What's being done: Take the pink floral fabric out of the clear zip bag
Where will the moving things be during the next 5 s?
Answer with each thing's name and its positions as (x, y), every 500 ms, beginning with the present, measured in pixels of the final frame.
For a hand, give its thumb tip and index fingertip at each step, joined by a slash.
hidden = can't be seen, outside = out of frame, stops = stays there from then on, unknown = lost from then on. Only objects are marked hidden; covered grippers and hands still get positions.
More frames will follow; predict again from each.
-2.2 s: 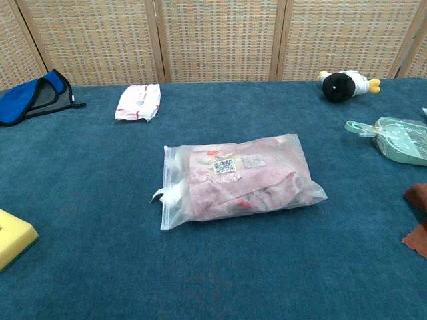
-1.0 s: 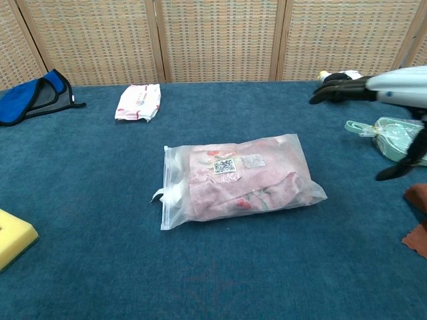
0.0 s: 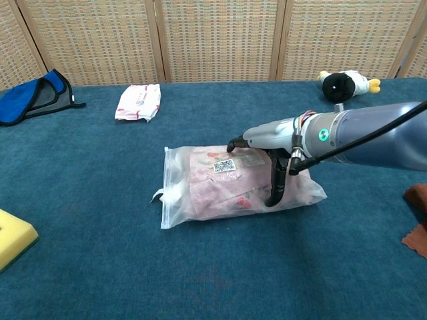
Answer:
clear zip bag: (237, 181) (227, 180) (204, 147) (181, 125) (178, 125) (178, 123) (175, 122) (172, 121) (171, 120) (172, 120) (174, 119)
pink floral fabric: (242, 180) (232, 179) (210, 147) (187, 125) (184, 125) (184, 123) (181, 122) (178, 121) stops
left robot hand: outside outside outside (32, 111)/(57, 55) (92, 111)/(112, 76) (100, 121)/(126, 83) (103, 123)/(134, 83) (108, 121)/(142, 84) (116, 122)/(149, 88) (121, 123)/(150, 93) (124, 120)/(147, 94)
right robot hand: (267, 205)/(228, 151) (249, 183)/(231, 157) (224, 152)/(210, 122) (200, 130)/(189, 99) (197, 129)/(187, 100) (196, 126)/(186, 97) (193, 125)/(184, 97) (190, 125)/(183, 98) (187, 124)/(183, 98) (189, 122)/(183, 98) (193, 121)/(187, 98)

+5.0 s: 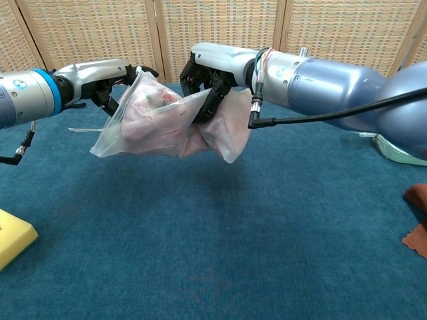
clear zip bag: (174, 119) (175, 119) (175, 133) (174, 135) (179, 128) (183, 126) (185, 127) (185, 128) (185, 129) stops
pink floral fabric: (177, 118) (179, 119) (178, 132) (177, 134) (181, 127) (185, 125) (186, 125) (186, 126) stops
left robot hand: (124, 120)/(147, 94) (123, 121)/(143, 98) (124, 123)/(140, 103) (130, 113)/(144, 95) (140, 96)/(156, 81) (147, 89)/(164, 75) (149, 89)/(167, 75) (150, 89)/(167, 75) stops
right robot hand: (193, 121)/(187, 98) (195, 123)/(188, 99) (210, 138)/(189, 93) (261, 149)/(221, 91) (327, 168)/(268, 118) (326, 192)/(254, 172) (290, 188)/(226, 184) (273, 183)/(219, 177) (268, 189)/(216, 181) (254, 190)/(211, 187) (238, 191)/(211, 190)

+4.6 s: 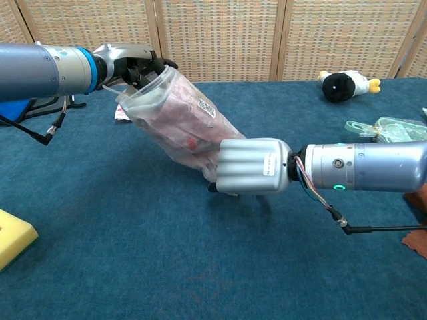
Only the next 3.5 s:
clear zip bag: (186, 131) (188, 131) (188, 131) (191, 124) (225, 121) (285, 136) (305, 141) (313, 148)
pink floral fabric: (187, 129) (188, 129) (188, 129) (193, 120) (182, 100) (132, 108) (122, 127) (110, 147)
left robot hand: (151, 92)/(167, 78) (151, 92)/(167, 78) (150, 92)/(166, 78) (141, 76)/(152, 62) (92, 42)/(104, 27) outside outside outside
right robot hand: (250, 189)/(209, 188) (235, 192)/(211, 190) (228, 193)/(213, 192) (245, 182)/(232, 182) (301, 154)/(286, 154) (361, 140)/(345, 140) (383, 134)/(368, 134) (394, 132)/(379, 132)

